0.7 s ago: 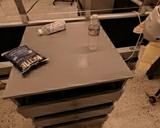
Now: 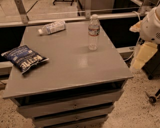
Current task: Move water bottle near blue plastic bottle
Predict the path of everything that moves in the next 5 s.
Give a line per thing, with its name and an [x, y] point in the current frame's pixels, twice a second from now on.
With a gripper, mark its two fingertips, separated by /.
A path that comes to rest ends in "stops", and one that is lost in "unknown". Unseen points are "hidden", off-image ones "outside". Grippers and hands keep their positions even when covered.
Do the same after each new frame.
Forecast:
clear water bottle with red-striped label: [94, 33] [94, 33] [94, 33] [94, 33] [94, 33] [93, 33] [97, 26] [100, 20] [96, 19] [88, 19] [76, 18]
robot gripper with yellow fingers: [133, 71]/[130, 30] [121, 62]/[122, 27] [108, 53]/[114, 23] [98, 46]/[107, 22] [93, 43]/[99, 23] [88, 39]/[92, 27] [92, 31]/[94, 25] [94, 25]/[97, 20] [91, 25]/[93, 20] [83, 24]/[85, 19] [71, 23]/[73, 18]

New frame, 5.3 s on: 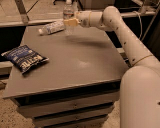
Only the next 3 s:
clear water bottle with red-striped label: [69, 18] [64, 18] [63, 19] stops
robot gripper with yellow fingers: [63, 22]/[66, 18] [59, 22]/[61, 18] [58, 22]/[60, 18] [58, 22]/[61, 18] [60, 23]/[63, 17] [62, 25]/[67, 16] [65, 26]/[71, 14]

